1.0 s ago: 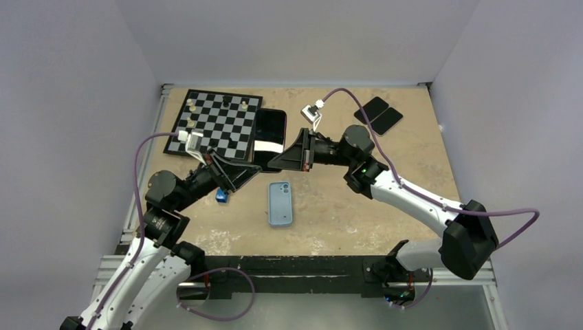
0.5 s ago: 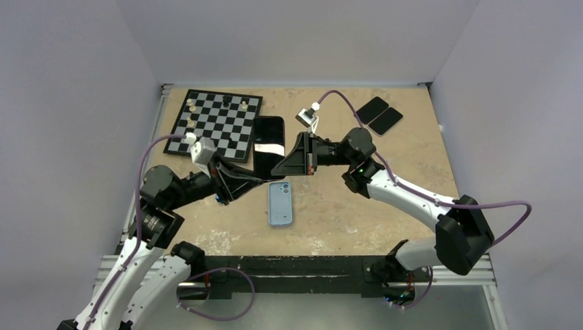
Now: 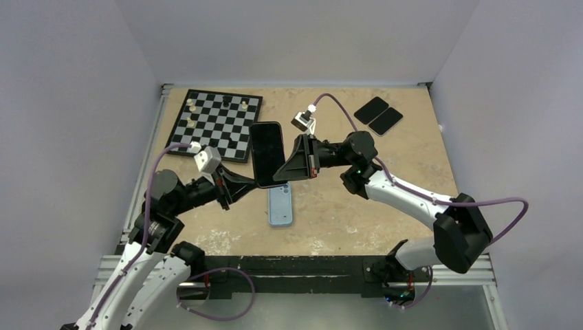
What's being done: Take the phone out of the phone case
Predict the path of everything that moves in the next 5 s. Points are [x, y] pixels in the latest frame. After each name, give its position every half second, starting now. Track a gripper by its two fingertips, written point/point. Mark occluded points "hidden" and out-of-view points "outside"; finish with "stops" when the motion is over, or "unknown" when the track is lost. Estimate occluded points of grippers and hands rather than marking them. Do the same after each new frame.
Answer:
black smartphone: [268, 154] [267, 154] [267, 150] [266, 152] [268, 157] [271, 159] [293, 144] [314, 133] [318, 131] stops
black phone case: [268, 154] [267, 154] [267, 150] [266, 152] [266, 157] [258, 150] [262, 153] [278, 188] [276, 190] [276, 197] [277, 199]
robot's left gripper: [258, 181]/[258, 181] [256, 185]/[261, 204] [262, 176]/[264, 179] [260, 179]/[261, 183] [254, 178]/[256, 182] [254, 176]/[256, 178] [257, 177]/[259, 177] [272, 212]/[274, 212] [271, 211]/[272, 210] [271, 217]/[272, 217] [272, 219]/[274, 218]
robot's right gripper: [273, 178]/[273, 178] [271, 179]/[271, 179] [270, 176]/[269, 176] [270, 177]/[270, 177] [277, 184]/[276, 184] [274, 181]/[274, 181] [292, 169]/[292, 169] [312, 151]/[312, 151] stops

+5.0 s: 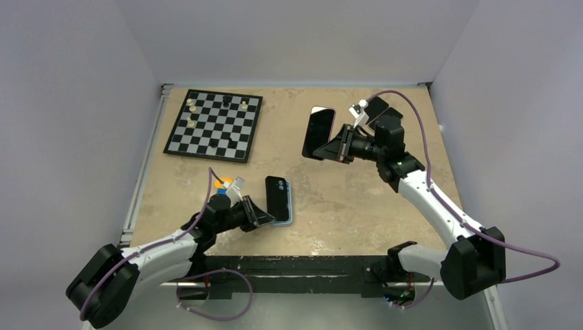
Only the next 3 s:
black smartphone: [319, 133] [342, 129] [381, 126] [407, 126] [401, 131] stops
robot's left gripper: [273, 219]/[274, 218] [270, 218]/[278, 214] [265, 218]/[282, 211] [258, 211]/[277, 208] [256, 175]/[275, 181] [252, 170]/[273, 176] [227, 165]/[250, 172]
robot's right gripper: [315, 152]/[315, 153] [333, 146]/[334, 146] [375, 134]/[375, 135] [396, 137]/[396, 138] [391, 134]/[393, 138] [397, 133]/[410, 148] [361, 134]/[384, 138]

